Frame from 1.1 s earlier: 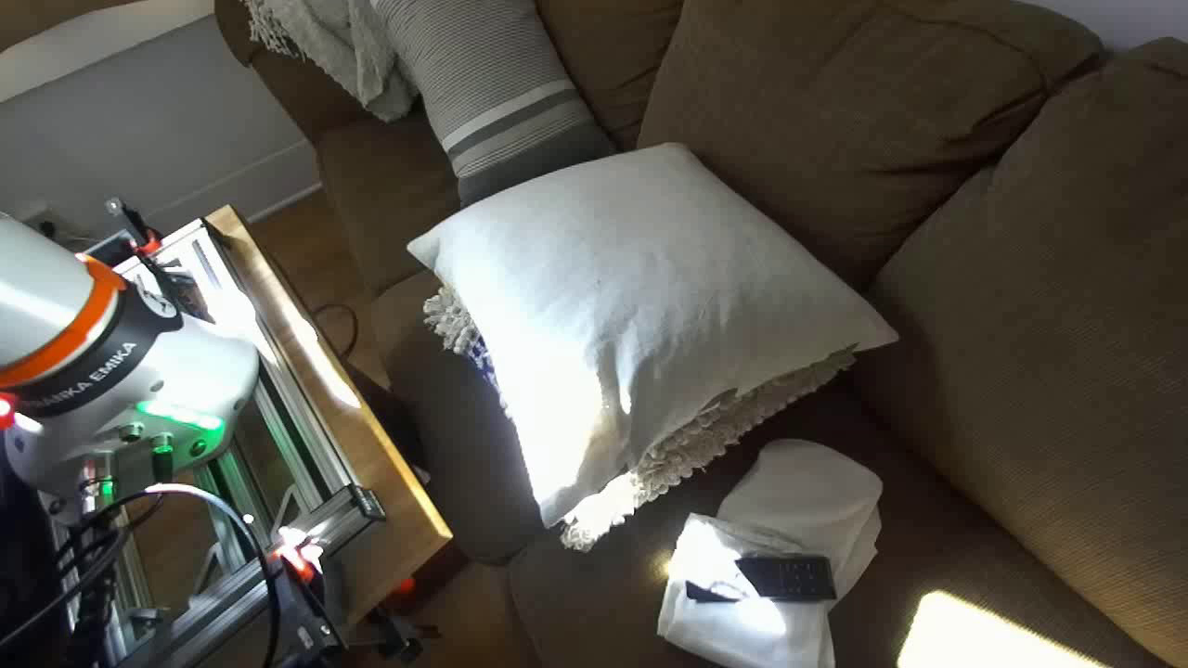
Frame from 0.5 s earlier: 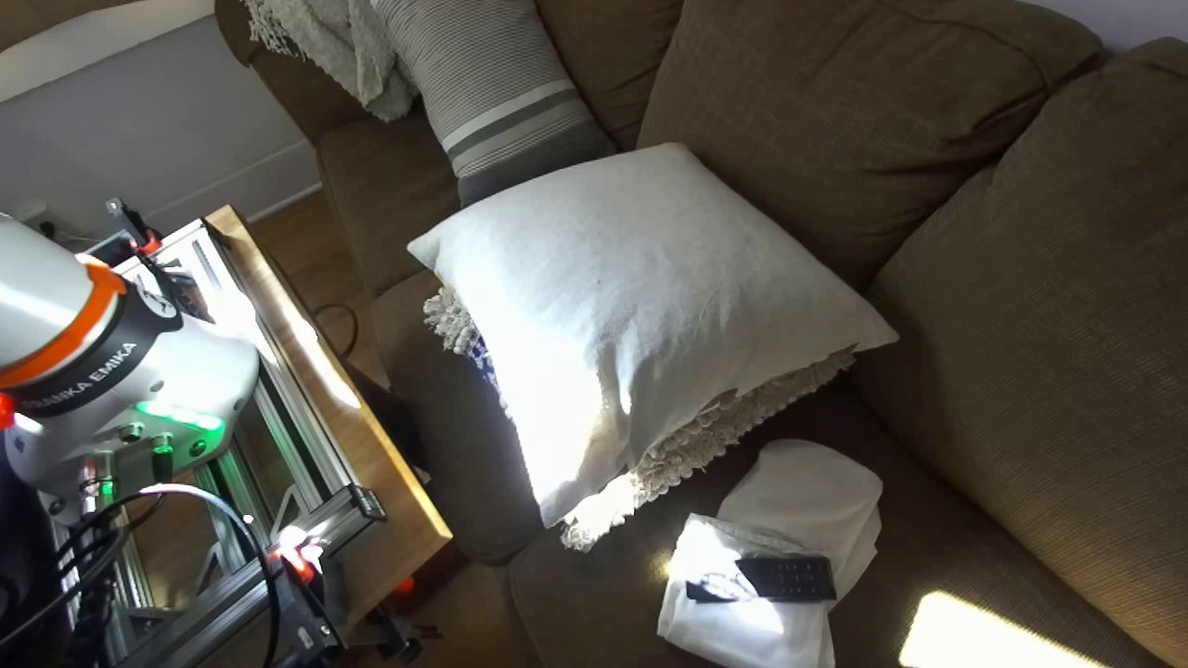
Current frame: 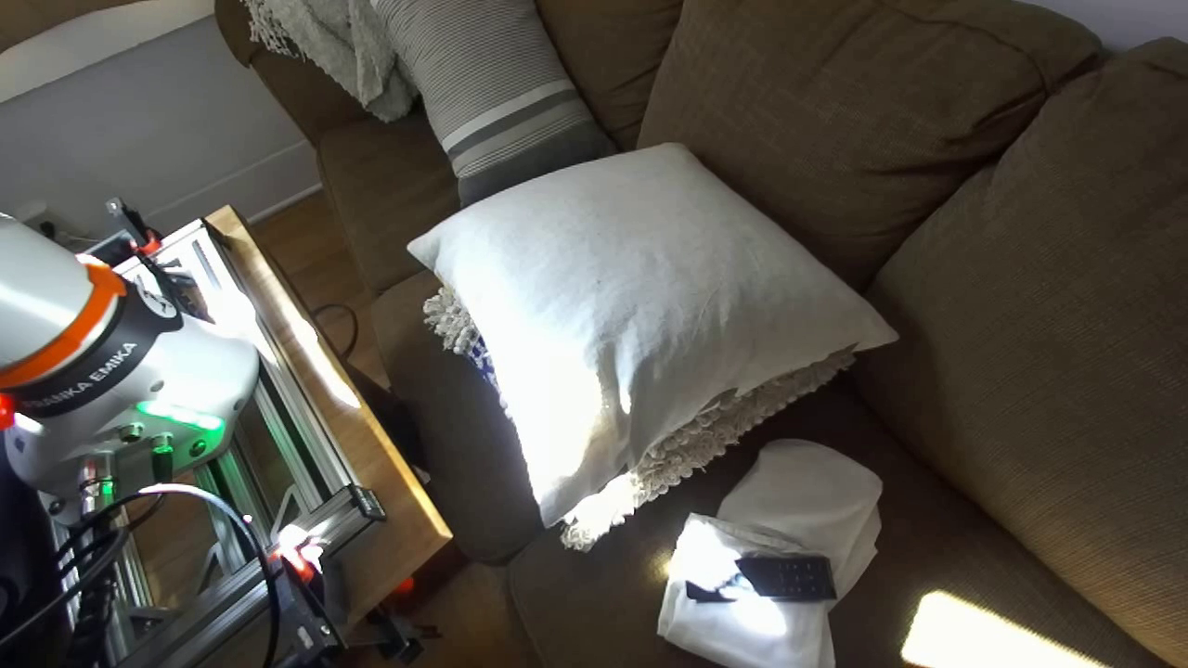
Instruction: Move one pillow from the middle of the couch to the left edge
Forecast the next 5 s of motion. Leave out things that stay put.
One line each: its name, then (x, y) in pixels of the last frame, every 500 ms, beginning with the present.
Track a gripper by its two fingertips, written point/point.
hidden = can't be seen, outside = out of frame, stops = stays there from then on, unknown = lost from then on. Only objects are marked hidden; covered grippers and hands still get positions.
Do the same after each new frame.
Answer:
gripper: outside (370, 67)/outside (396, 94)/(304, 25) (435, 369)/(334, 295) (473, 452)/(361, 378) (527, 451)/(423, 387) (607, 466)/(522, 415) (619, 478)/(540, 436) (614, 492)/(549, 462) (602, 469)/(579, 459) (585, 449)/(577, 446)

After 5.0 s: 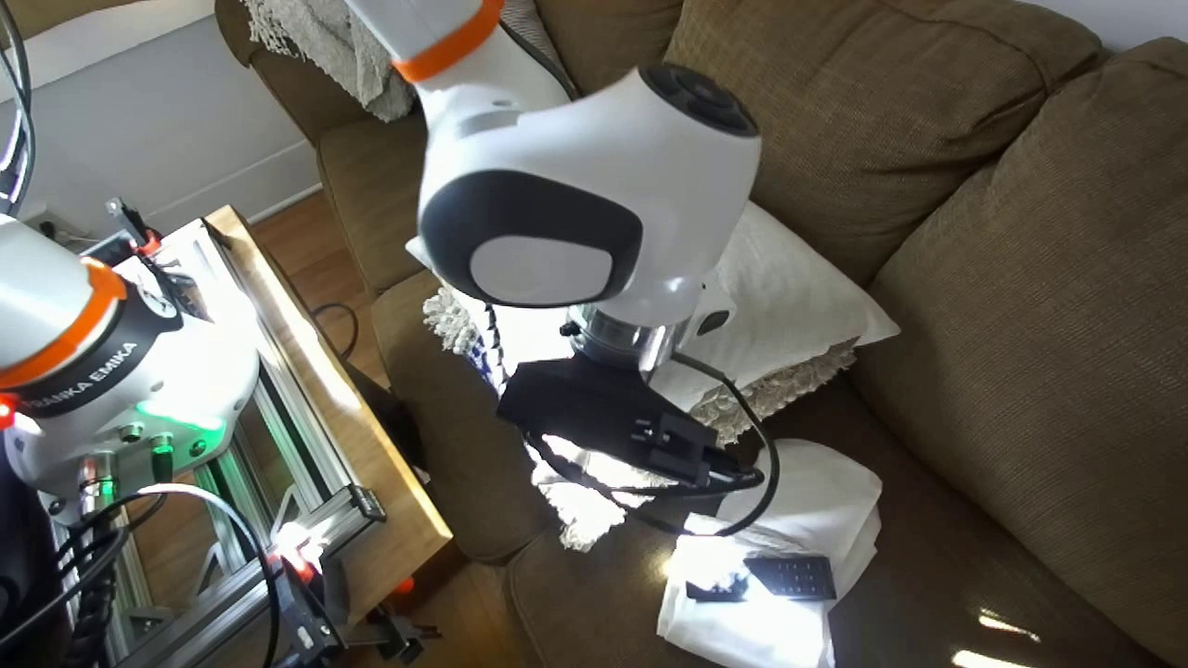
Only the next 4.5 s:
white pillow with wavy pattern: (631, 295) (639, 237) (635, 191) (625, 152) (590, 94) (529, 69) (514, 69) (505, 67) stops
gripper: (585, 449)/(577, 446) (591, 325)/(583, 326) (568, 228)/(559, 231) (579, 174)/(571, 177) outside outside outside outside outside outside

